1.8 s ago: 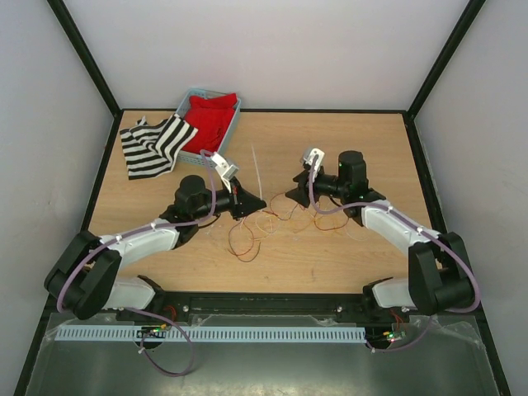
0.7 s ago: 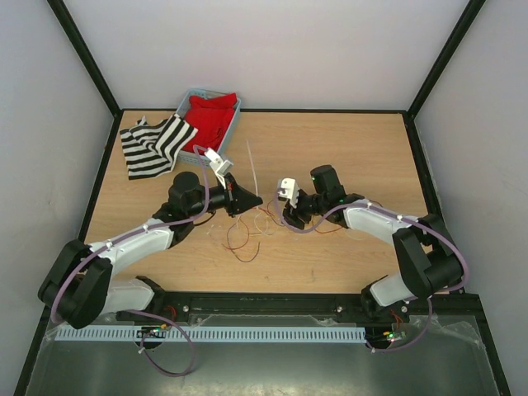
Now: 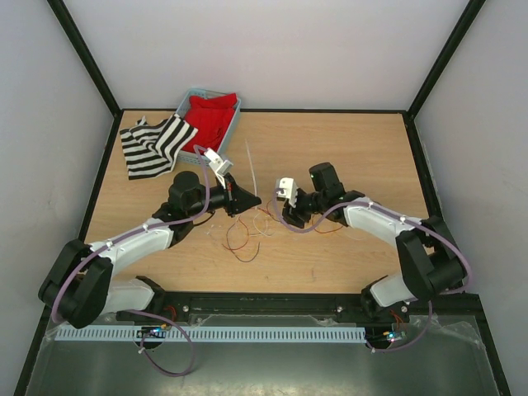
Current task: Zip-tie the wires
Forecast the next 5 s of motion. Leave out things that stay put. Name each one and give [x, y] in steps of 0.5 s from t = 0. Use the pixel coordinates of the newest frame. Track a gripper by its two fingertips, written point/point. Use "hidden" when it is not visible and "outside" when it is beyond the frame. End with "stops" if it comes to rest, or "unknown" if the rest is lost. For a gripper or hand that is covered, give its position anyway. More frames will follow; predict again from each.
bundle of thin colored wires: [275, 224] [275, 224] [273, 221] [276, 213] [282, 207] [285, 205] stops
white zip tie: [252, 174] [252, 174] [244, 169] [237, 158] [235, 153] [235, 154] [234, 152] [233, 144] [233, 138] stops
robot's left gripper: [260, 199]/[261, 199] [260, 199]/[260, 199] [254, 194]/[254, 194] [248, 184]/[248, 184] [248, 178]/[248, 178] [247, 180]/[247, 180] [246, 180]/[246, 180] [247, 168]/[247, 168] [247, 163]/[247, 163] stops
robot's right gripper: [281, 222]/[283, 207] [275, 228]/[276, 215] [276, 216]/[276, 216] [285, 195]/[285, 195] [298, 182]/[298, 182] [308, 178]/[308, 178] [313, 176]/[313, 176] [305, 178]/[311, 171] [274, 206]/[276, 195] [272, 208]/[275, 198] [274, 213]/[276, 203]

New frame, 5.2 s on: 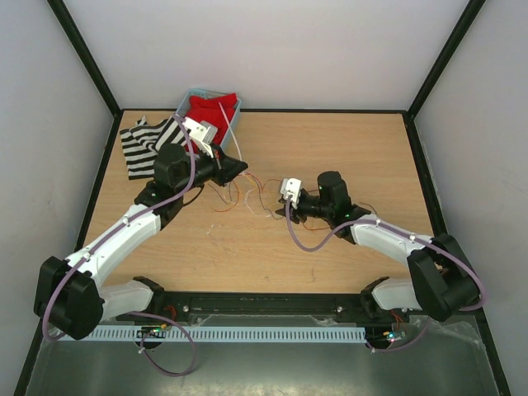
white zip tie: [233, 137] [232, 137] [225, 134] [224, 134] [222, 134] [222, 134] stops
robot's left gripper: [246, 164]/[246, 164] [246, 163]/[246, 163] [240, 161]/[240, 161] [238, 161]/[238, 161] stops
robot's right gripper: [275, 212]/[278, 201] [278, 203]/[278, 203] [293, 188]/[293, 188] [303, 183]/[303, 183] [317, 178]/[317, 178] [330, 174]/[330, 174] [339, 174]/[339, 174] [344, 174]/[344, 174] [354, 177]/[354, 177] [360, 181]/[360, 181] [361, 183]/[361, 183]

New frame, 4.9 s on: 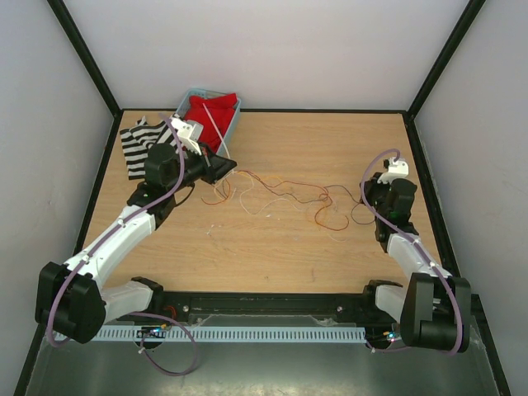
robot's right gripper: [362, 183]/[362, 183] [346, 180]/[353, 180] [320, 173]/[333, 164] [264, 194]/[273, 176] [249, 185]/[258, 165] [248, 185]/[257, 164] [253, 186]/[260, 169] [258, 226]/[261, 208] [257, 225]/[261, 206] [252, 212]/[259, 194] [253, 197]/[253, 197]

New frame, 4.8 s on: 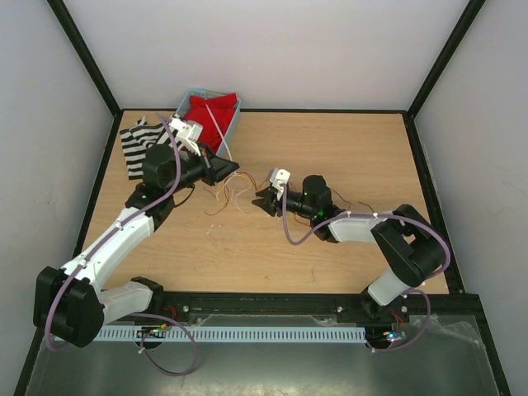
robot's right gripper: [252, 202]/[255, 194] [256, 201]/[256, 201] [264, 204]/[264, 204] [274, 195]/[274, 195] [280, 189]/[280, 189] [285, 187]/[285, 187] [290, 185]/[290, 185] [287, 193]/[292, 185] [274, 192]/[281, 177] [251, 154]/[258, 143] [233, 154]/[238, 147]

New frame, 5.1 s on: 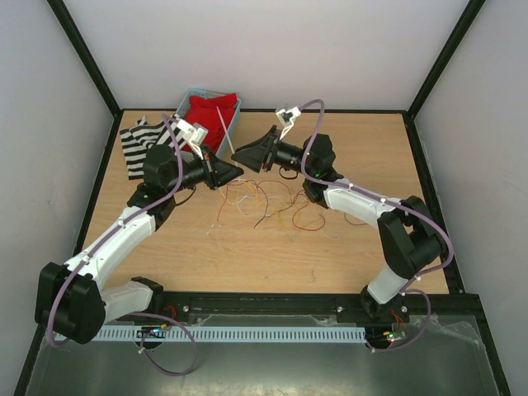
bundle of thin colored wires: [278, 205] [278, 205] [277, 201] [278, 202] [280, 204] [283, 205] [285, 209] [283, 210] [280, 209] [273, 205] [261, 196]
white zip tie: [229, 143] [233, 141] [229, 133] [229, 136] [231, 139] [233, 141] [233, 153] [230, 156] [223, 154] [216, 152] [209, 151]
robot's left gripper: [243, 170]/[243, 170] [244, 169]/[244, 169] [244, 164]/[244, 164] [245, 168]/[246, 168] [249, 174]/[249, 174] [253, 177]/[253, 177] [253, 178]/[253, 179] [244, 189]/[244, 189] [241, 185]/[241, 185] [236, 183]/[237, 183] [230, 182]/[230, 182]
robot's right gripper: [231, 155]/[235, 150] [230, 158]/[230, 158] [228, 150]/[228, 150] [229, 150]/[229, 150] [231, 151]/[231, 151] [232, 150]/[232, 150] [236, 149]/[236, 149] [272, 164]/[289, 141] [252, 209]/[269, 186] [249, 193]/[271, 177] [267, 166]/[292, 158]

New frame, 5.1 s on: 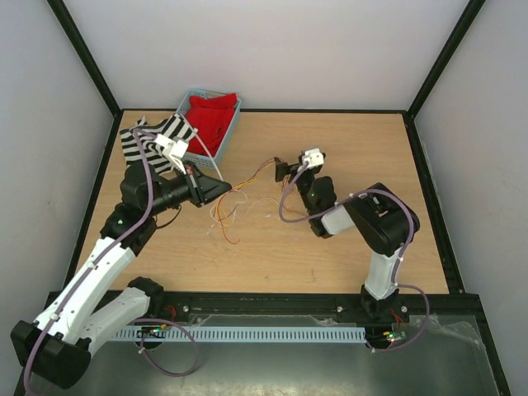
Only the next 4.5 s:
bundle of thin colored wires: [257, 194] [266, 188] [262, 188] [260, 191] [262, 195] [267, 190] [289, 191] [302, 193] [298, 195] [295, 197]
white zip tie: [207, 151] [210, 149] [208, 147] [209, 160] [209, 174] [216, 180] [250, 188] [270, 195] [261, 200] [253, 205]
robot's left gripper: [231, 185]/[231, 185] [233, 176]/[233, 176] [225, 171]/[225, 171] [224, 181]/[224, 181] [220, 190]/[221, 190] [232, 202]/[232, 202] [259, 210]/[259, 210] [277, 214]/[277, 214] [267, 221]/[270, 221] [246, 204]/[267, 208]
robot's right gripper: [275, 157]/[301, 151] [296, 145]/[319, 138] [294, 185]/[314, 178] [278, 230]/[294, 223] [277, 193]/[295, 189] [309, 154]/[328, 156] [345, 151]/[365, 157] [340, 144]/[362, 148] [331, 161]/[352, 164] [336, 158]/[358, 159]

